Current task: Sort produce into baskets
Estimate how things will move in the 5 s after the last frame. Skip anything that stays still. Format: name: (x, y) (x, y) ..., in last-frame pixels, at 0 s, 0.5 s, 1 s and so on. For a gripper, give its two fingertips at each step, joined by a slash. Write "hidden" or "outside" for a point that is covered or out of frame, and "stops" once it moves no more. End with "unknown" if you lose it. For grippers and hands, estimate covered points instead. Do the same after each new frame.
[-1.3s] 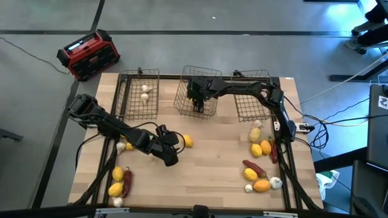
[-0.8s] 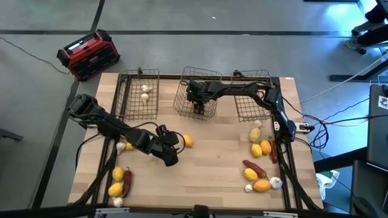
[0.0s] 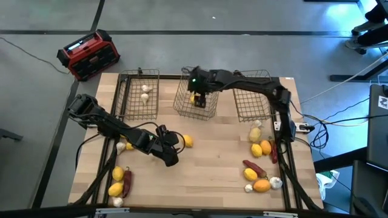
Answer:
yellow lemon: (187, 141) (187, 141) (187, 141) (187, 141) (187, 141) (187, 141) (187, 140) (187, 140) (187, 138) (189, 126) (193, 110)
robot's left gripper: (176, 139)/(180, 149) (178, 139)/(181, 149) (171, 131)/(175, 141) (170, 131)/(174, 140) (169, 131)/(173, 140) (169, 131)/(173, 140) (169, 131)/(173, 140) (169, 131)/(173, 140) (171, 129)/(175, 138) (174, 124)/(178, 134) (175, 124)/(180, 133)
robot's right gripper: (195, 98)/(197, 88) (198, 113)/(198, 100) (194, 136)/(194, 124) (191, 137)/(193, 126) (190, 142)/(191, 131) (190, 144)/(192, 133) (185, 143)/(188, 134) (186, 145)/(188, 135) (188, 144)/(189, 137) (188, 131)/(189, 123) (196, 101)/(198, 93)

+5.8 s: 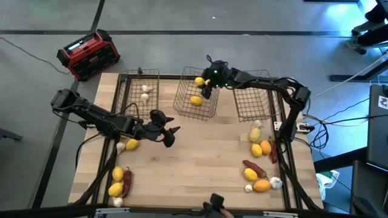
yellow lemon: (200, 82) (201, 86) (202, 90) (203, 91) (204, 88) (204, 86) (205, 87) (203, 91) stops
robot's left gripper: (175, 120)/(180, 128) (174, 120)/(180, 128) (174, 120)/(180, 128) (174, 120)/(180, 128) (174, 120)/(180, 128) (175, 121)/(180, 128) (175, 123)/(180, 131) (174, 131)/(178, 140) (174, 133)/(178, 142) (174, 139)/(176, 149) (145, 145)/(150, 153)
robot's right gripper: (198, 86)/(201, 80) (200, 91)/(203, 85) (201, 95)/(204, 90) (201, 95)/(206, 88) (200, 91)/(205, 83) (198, 90)/(204, 82) (198, 92)/(204, 84) (193, 102)/(196, 91) (192, 137)/(191, 124) (196, 150)/(193, 137) (195, 149)/(192, 137)

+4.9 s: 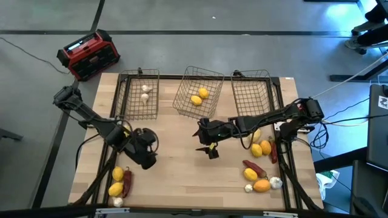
yellow lemon: hidden hidden hidden hidden hidden (135, 148) (139, 147) (153, 139) (168, 132) (180, 119) (188, 102)
robot's left gripper: (152, 146)/(156, 155) (133, 141)/(141, 148) (131, 139)/(140, 147) (130, 138)/(140, 147) (128, 139)/(137, 148) (134, 145)/(140, 153) (142, 147)/(145, 153) (158, 142)/(161, 149) (171, 136)/(173, 143) (183, 117)/(186, 123) (189, 101)/(193, 107)
robot's right gripper: (196, 150)/(193, 137) (194, 149)/(191, 136) (194, 149)/(191, 136) (193, 149)/(191, 136) (193, 149)/(191, 136) (193, 149)/(191, 136) (193, 151)/(190, 138) (193, 151)/(190, 138) (192, 149)/(191, 136) (198, 148)/(196, 135) (204, 145)/(201, 132)

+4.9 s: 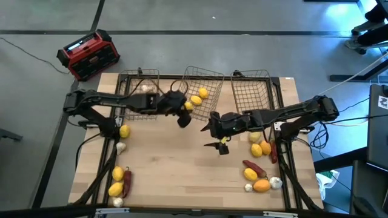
yellow lemon: (187, 106) (193, 88) hidden hidden hidden hidden (206, 102) stops
robot's left gripper: (189, 105)/(192, 110) (195, 89)/(199, 94) (200, 77)/(204, 81) (200, 84)/(204, 88) (201, 91)/(205, 96) (199, 92)/(205, 98) (200, 88)/(206, 95) (191, 101)/(194, 111) (171, 139)/(173, 150) (147, 153)/(153, 163) (130, 172)/(139, 179)

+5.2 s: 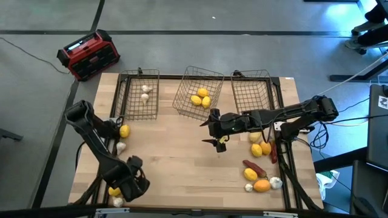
dark red chili pepper: hidden hidden (127, 182) (127, 182) (126, 182) (131, 179) hidden (173, 145) (178, 142) stops
robot's left gripper: (128, 176)/(138, 183) (125, 178)/(134, 183) (122, 176)/(132, 181) (123, 175)/(132, 180) (127, 176)/(135, 180) (136, 175)/(139, 178) (155, 159)/(158, 163) (176, 146)/(178, 151) (183, 136)/(185, 142) (185, 134)/(187, 140) (184, 132)/(187, 139)
robot's right gripper: (202, 140)/(200, 126) (202, 140)/(200, 126) (202, 140)/(200, 126) (202, 140)/(200, 126) (202, 141)/(200, 128) (201, 142)/(199, 129) (198, 146)/(198, 133) (189, 150)/(188, 137) (182, 153)/(180, 140) (178, 149)/(177, 144) (178, 148)/(177, 143)

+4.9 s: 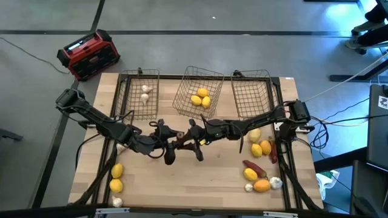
dark red chili pepper: (180, 140) (181, 142) (199, 125) (219, 116) (231, 111) (246, 101) (246, 90) (246, 83) (241, 89) (239, 94) (239, 95)
robot's left gripper: (185, 133)/(187, 139) (180, 136)/(182, 146) (175, 139)/(178, 148) (176, 137)/(180, 146) (176, 132)/(180, 142) stops
robot's right gripper: (178, 148)/(177, 143) (180, 149)/(179, 144) (197, 128)/(197, 124) (217, 120)/(218, 115) (225, 123)/(227, 119) (241, 104)/(243, 100) (245, 90)/(248, 87) (245, 90)/(248, 88) (241, 96)/(244, 94) stops

